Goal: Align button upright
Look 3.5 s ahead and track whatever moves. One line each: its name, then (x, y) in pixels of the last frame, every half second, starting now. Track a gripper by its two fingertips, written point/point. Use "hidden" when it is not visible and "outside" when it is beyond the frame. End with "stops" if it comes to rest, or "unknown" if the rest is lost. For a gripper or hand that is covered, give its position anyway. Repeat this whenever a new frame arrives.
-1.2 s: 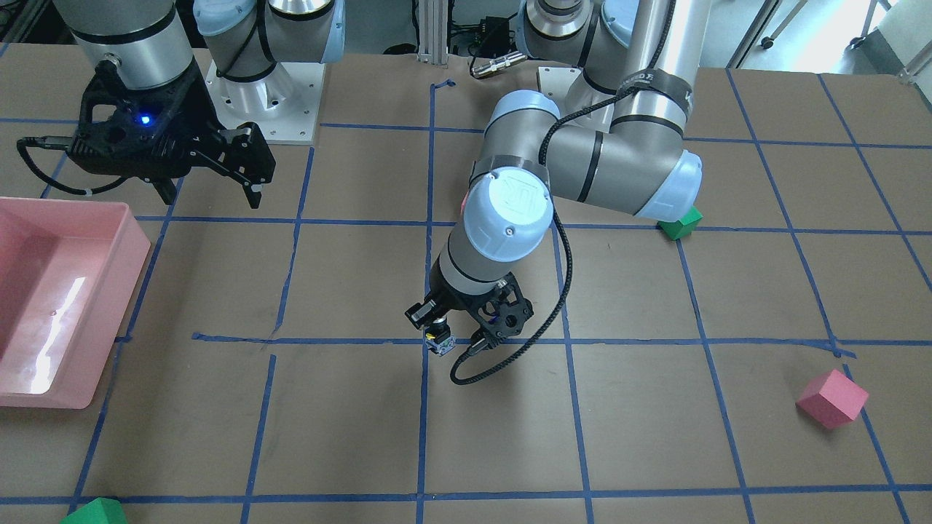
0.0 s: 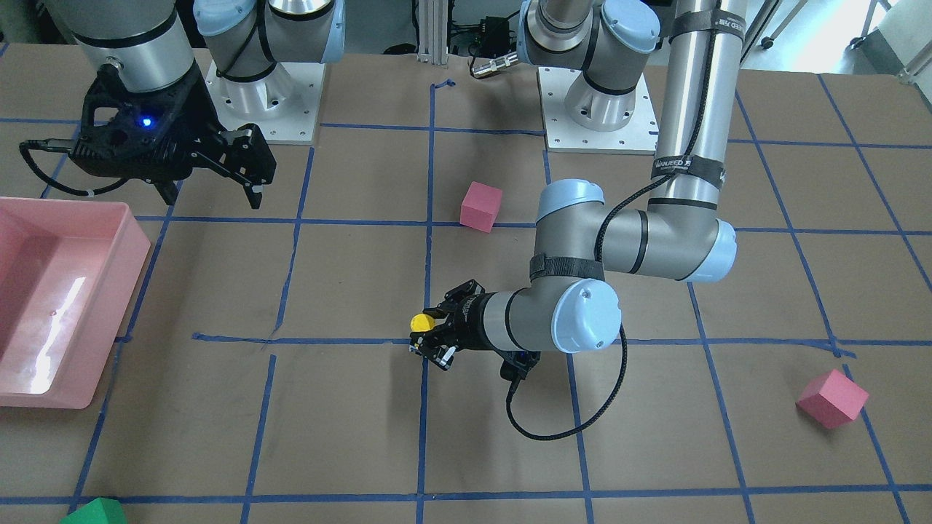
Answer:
robot's left gripper: (439, 295)/(429, 315) (447, 285)/(430, 322) (495, 284)/(462, 325) (573, 240)/(515, 256) (640, 198)/(568, 192) (667, 200)/(594, 192) (663, 210)/(590, 203) (663, 210)/(590, 203)

